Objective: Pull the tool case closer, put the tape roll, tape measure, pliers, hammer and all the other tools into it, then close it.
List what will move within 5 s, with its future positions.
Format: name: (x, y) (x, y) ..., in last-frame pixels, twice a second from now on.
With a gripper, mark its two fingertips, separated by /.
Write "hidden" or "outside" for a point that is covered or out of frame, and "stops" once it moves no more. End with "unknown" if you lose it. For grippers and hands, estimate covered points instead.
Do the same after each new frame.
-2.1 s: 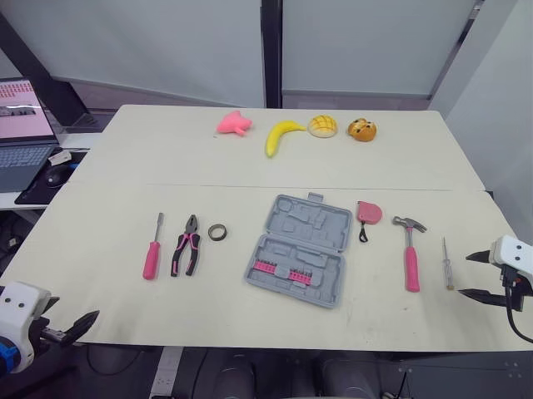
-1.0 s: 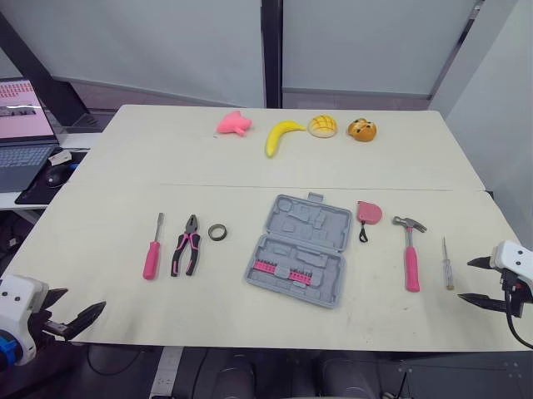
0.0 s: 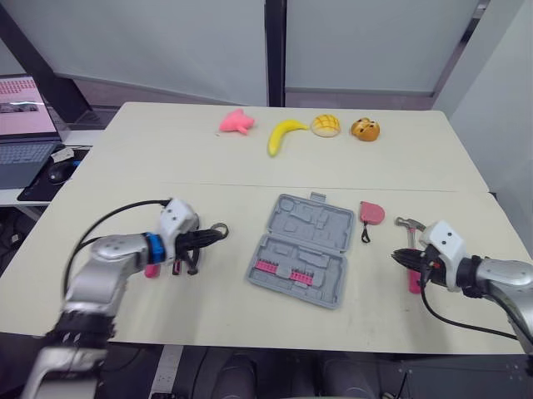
grey tool case: (299, 250) (299, 250) (299, 250) (301, 253) (295, 266) (287, 280) (284, 290) (283, 295) (282, 300) (282, 303) (284, 305)
left gripper: (222, 233)/(223, 236) (255, 227)/(256, 229) (266, 229)/(266, 231) (266, 236)/(267, 239) (256, 257)/(257, 260) (248, 270)/(248, 273) (244, 279)/(244, 281) (242, 283)/(242, 286) (241, 288)/(241, 291) (241, 291)/(241, 294) (233, 289)/(233, 291)
right gripper: (394, 252)/(391, 255) (366, 257)/(365, 259) (348, 254)/(346, 255) (341, 252)/(339, 254) (334, 262)/(333, 263) (328, 273)/(327, 275) (326, 283)/(325, 284) (325, 287)/(324, 289) (325, 292)/(324, 293) (325, 294)/(324, 296) (336, 289)/(334, 292)

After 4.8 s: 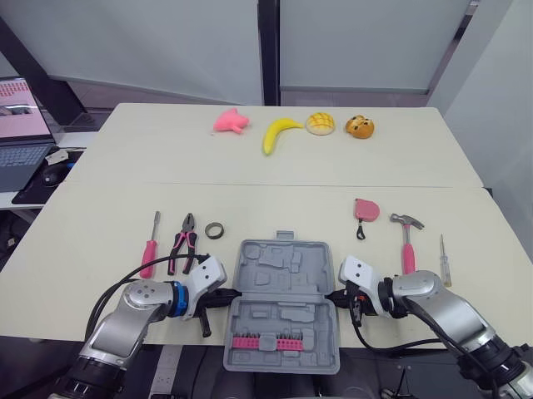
black tape roll: (217, 231) (217, 231) (217, 231) (217, 231) (217, 231) (217, 231) (217, 231) (217, 231) (217, 231) (217, 226) (246, 233)
left gripper: (242, 293)/(242, 295) (220, 283)/(221, 285) (108, 277)/(134, 287) (87, 265)/(118, 281) (127, 249)/(149, 269) (167, 233)/(180, 257) (199, 222)/(208, 246) (214, 222)/(223, 244) (219, 226)/(225, 241) (220, 226)/(222, 230) (250, 234)/(251, 239)
right gripper: (326, 295)/(325, 298) (351, 280)/(349, 283) (424, 257)/(417, 267) (432, 244)/(422, 262) (396, 237)/(387, 264) (360, 230)/(351, 265) (337, 232)/(327, 271) (330, 237)/(320, 277) (329, 240)/(320, 280) (330, 243)/(321, 283) (332, 248)/(322, 287)

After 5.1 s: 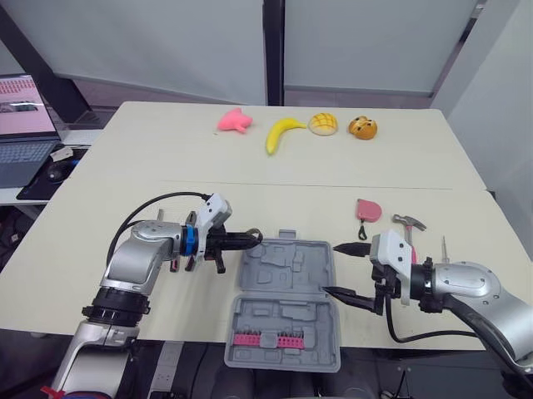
black tape roll: (253, 236) (255, 247) stops
left gripper: (257, 237)/(259, 242) (260, 244)/(261, 249) (257, 244)/(258, 250) (254, 243)/(256, 250) (252, 243)/(253, 250) (260, 243)/(262, 249) (249, 241)/(250, 249) (186, 226)/(191, 237) (97, 267)/(126, 284) (103, 260)/(133, 279) (170, 244)/(191, 272)
right gripper: (332, 249)/(322, 288) (333, 250)/(322, 288) (333, 249)/(322, 287) (333, 247)/(322, 286) (333, 245)/(322, 284) (332, 245)/(322, 284) (342, 241)/(330, 278) (388, 216)/(366, 247) (466, 252)/(437, 274) (468, 266)/(441, 288) (427, 247)/(404, 264)

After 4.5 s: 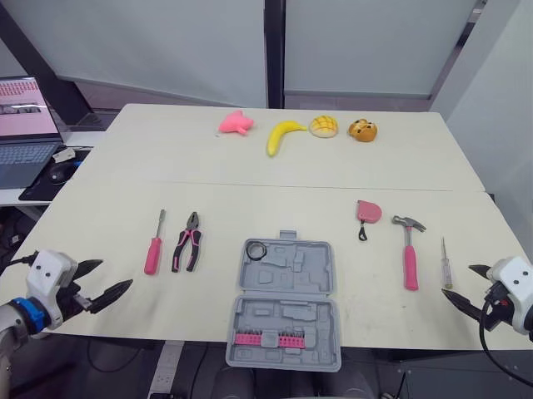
pink tape measure: (369, 214) (369, 214) (369, 214) (369, 214) (369, 214) (369, 237) (367, 271) (365, 304) (364, 313) stops
left gripper: (103, 260)/(133, 279) (170, 244)/(191, 272) (237, 228)/(248, 265) (271, 224)/(277, 265) (274, 222)/(281, 265) (272, 239)/(276, 285) (271, 257)/(272, 306) (274, 268)/(272, 319) (275, 270)/(274, 322) (275, 270)/(273, 323) (274, 273)/(272, 326)
right gripper: (468, 266)/(441, 288) (427, 247)/(404, 264) (385, 228)/(366, 239) (365, 219)/(351, 226) (364, 223)/(357, 227) (371, 252)/(366, 254) (373, 290)/(369, 293) (368, 325)/(364, 327) (365, 333)/(360, 336) (381, 325)/(373, 352) (373, 296)/(372, 333)

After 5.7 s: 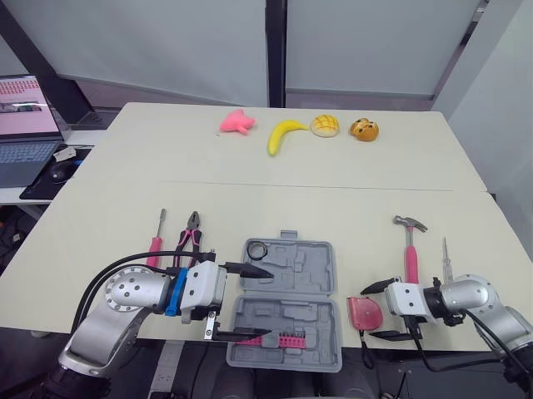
pink tape measure: (364, 315) (363, 299) (362, 272) (336, 261) (320, 255) (318, 257) (316, 259) (316, 257) stops
left gripper: (274, 276)/(272, 331) (266, 264)/(267, 316) (252, 245)/(259, 292) (251, 241)/(258, 285) (251, 240)/(258, 282) (254, 242)/(261, 284) (257, 244)/(263, 286) (260, 244)/(267, 287) (259, 243)/(266, 286) stops
right gripper: (360, 293)/(369, 334) (360, 280)/(363, 314) (361, 254)/(360, 286) (339, 246)/(336, 273) (324, 241)/(321, 266) (322, 243)/(319, 267) (319, 244)/(316, 270) (316, 236)/(315, 267) (314, 237)/(313, 261) (313, 240)/(311, 254) (315, 244)/(312, 257)

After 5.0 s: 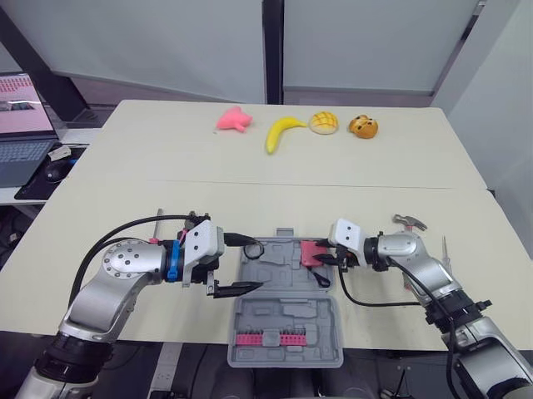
pink and black pliers: (187, 244) (187, 244) (187, 244) (187, 244) (187, 244) (187, 244) (187, 244) (187, 244) (189, 236) (192, 223) (267, 236)
left gripper: (258, 242)/(264, 283) (197, 244)/(213, 277) (135, 246)/(161, 270) (97, 261)/(127, 280) (82, 275)/(117, 288) (108, 266)/(147, 272) (144, 251)/(178, 253) (171, 239)/(197, 240) (183, 227)/(205, 228) (185, 217)/(206, 215) (269, 226)/(274, 242)
right gripper: (315, 244)/(312, 257) (362, 237)/(356, 251) (409, 231)/(399, 246) (459, 255)/(442, 278) (429, 238)/(415, 273) (356, 213)/(350, 252) (329, 214)/(327, 253) (327, 218)/(325, 258) (331, 223)/(328, 262) (338, 229)/(334, 267) (363, 231)/(353, 269)

